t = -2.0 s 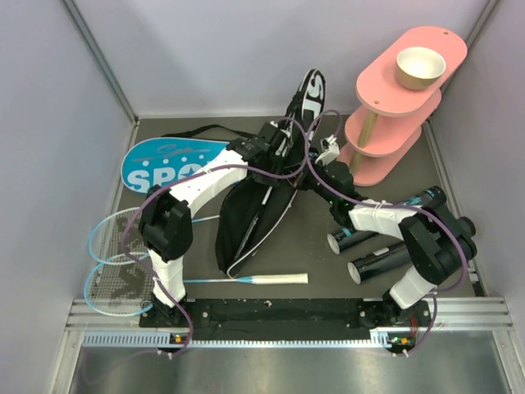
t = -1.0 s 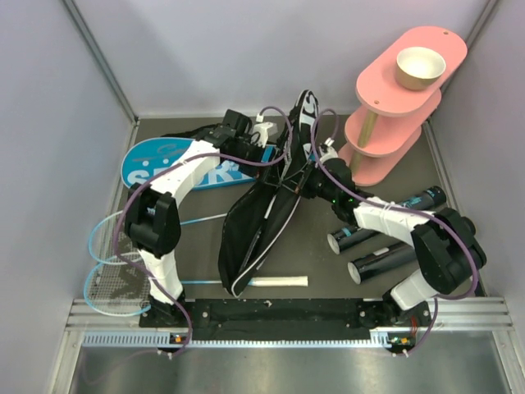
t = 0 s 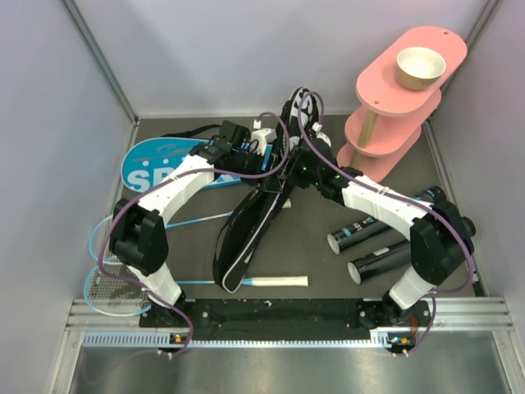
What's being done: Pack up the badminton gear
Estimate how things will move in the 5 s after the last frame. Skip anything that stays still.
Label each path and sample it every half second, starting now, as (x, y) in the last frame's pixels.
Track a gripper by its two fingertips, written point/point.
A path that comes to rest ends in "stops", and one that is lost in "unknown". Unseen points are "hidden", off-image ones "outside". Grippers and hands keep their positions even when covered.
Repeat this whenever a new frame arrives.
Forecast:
black racket bag: (262, 199) (265, 199) (266, 199) (268, 198) (271, 199) (272, 199) (273, 200) (264, 207) (253, 217) (253, 222) (253, 227)
robot's left gripper: (267, 185)/(282, 191) (256, 177)/(276, 184) (272, 190)/(273, 191) (271, 187)/(271, 187) (274, 186)/(274, 186) (279, 189)/(290, 193) (283, 192)/(283, 192) (264, 193)/(264, 193) (258, 205)/(258, 205) (257, 219)/(257, 219) (257, 220)/(257, 220)
robot's right gripper: (277, 172)/(284, 175) (288, 177)/(288, 177) (287, 177)/(290, 179) (288, 165)/(299, 167) (288, 168)/(288, 168) (288, 169)/(288, 169) (291, 172)/(294, 173) (308, 147)/(322, 150) (315, 155)/(325, 151) (327, 154)/(333, 150) (314, 156)/(319, 149)

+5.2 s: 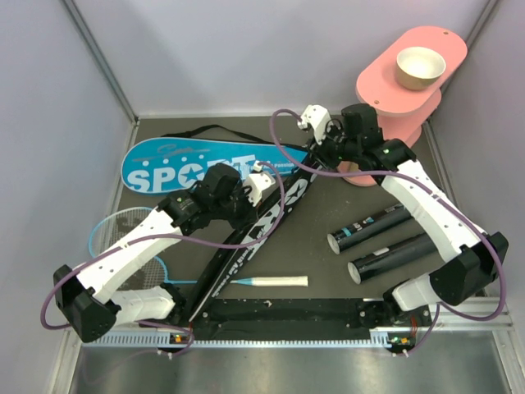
robot's right gripper: (312, 156)/(317, 148) (312, 157)/(314, 152) (309, 157)/(309, 157) (310, 160)/(310, 160) (315, 148)/(329, 155) (319, 156)/(326, 162) (317, 159)/(322, 164) (317, 154)/(322, 159) (316, 153)/(323, 159) (316, 156)/(319, 159) (316, 158)/(318, 159)

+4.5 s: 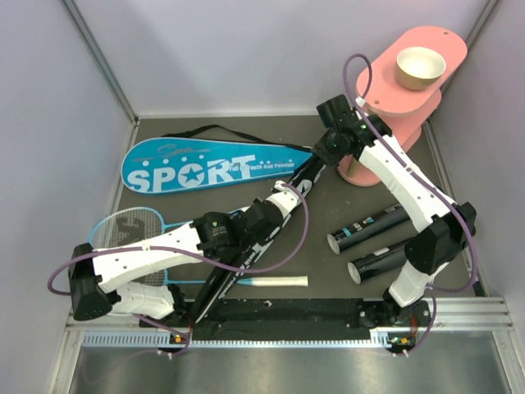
robot's left gripper: (264, 221)/(264, 221) (265, 223)/(265, 223) (268, 230)/(268, 230) stops
robot's right gripper: (316, 156)/(319, 159) (316, 158)/(318, 159) (310, 160)/(315, 164) (312, 161)/(316, 165) (314, 163)/(317, 165) (316, 165)/(316, 165) (300, 176)/(300, 176) (319, 163)/(327, 166) (317, 161)/(324, 162) stops

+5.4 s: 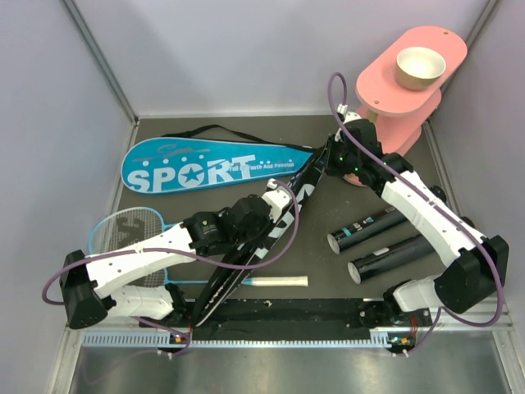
robot's left gripper: (270, 229)/(270, 229) (268, 228)/(268, 228) (268, 229)/(268, 229) (266, 227)/(266, 227) (266, 226)/(274, 233) (275, 222)/(277, 223) (269, 225)/(279, 226) (275, 229)/(285, 228) (270, 229)/(280, 226) (269, 226)/(276, 224) (267, 223)/(272, 222)
robot's right gripper: (317, 165)/(317, 165) (316, 171)/(316, 171) (279, 231)/(279, 231) (290, 193)/(309, 201) (293, 196)/(293, 196) stops

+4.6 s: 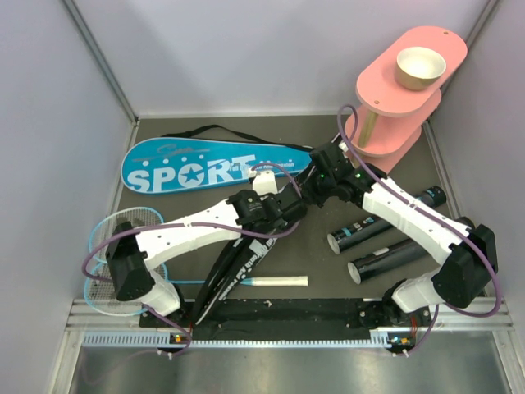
black racket bag: (258, 233) (257, 233) (258, 229) (264, 219) (267, 211) (264, 203) (261, 196) (263, 191) (270, 190) (269, 190) (264, 193)
robot's left gripper: (269, 225)/(276, 223) (268, 222)/(269, 222) (268, 222)/(268, 222) (237, 246)/(237, 246) (247, 202)/(265, 203) (269, 178)/(285, 178) (273, 169)/(273, 169) (264, 166)/(264, 166) (270, 167)/(270, 167) stops
robot's right gripper: (295, 195)/(295, 195) (295, 194)/(295, 194) (295, 193)/(295, 193) (298, 172)/(298, 173) (292, 168)/(292, 168) (278, 153)/(278, 153) (268, 152)/(278, 152) (268, 180)/(274, 176) (262, 186)/(266, 182) (264, 191)/(266, 189) (260, 191)/(261, 190)

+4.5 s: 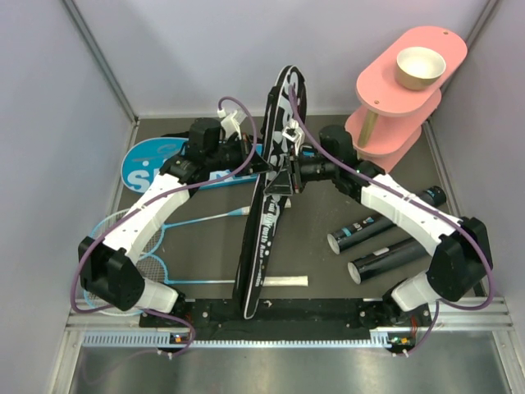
black racket bag: (269, 190) (264, 193) (259, 195) (254, 197) (252, 198) (251, 198) (250, 198) (250, 195) (251, 193) (256, 190) (261, 188)
robot's left gripper: (271, 167)/(271, 167) (270, 167)/(270, 167) (260, 171)/(260, 171) (254, 171)/(254, 171) (253, 171)/(253, 171) (252, 171)/(252, 171) (252, 171)/(252, 171) (248, 166)/(248, 166) (250, 167)/(250, 167) (258, 168)/(258, 168) (262, 168)/(262, 168)
robot's right gripper: (263, 192)/(265, 190) (260, 191)/(261, 189) (256, 194)/(261, 192) (250, 183)/(256, 182) (249, 190)/(253, 189) (248, 190)/(252, 189) (250, 191)/(250, 191) (242, 193)/(242, 193) (247, 188)/(254, 185) (261, 187)/(266, 182) (258, 195)/(261, 191)

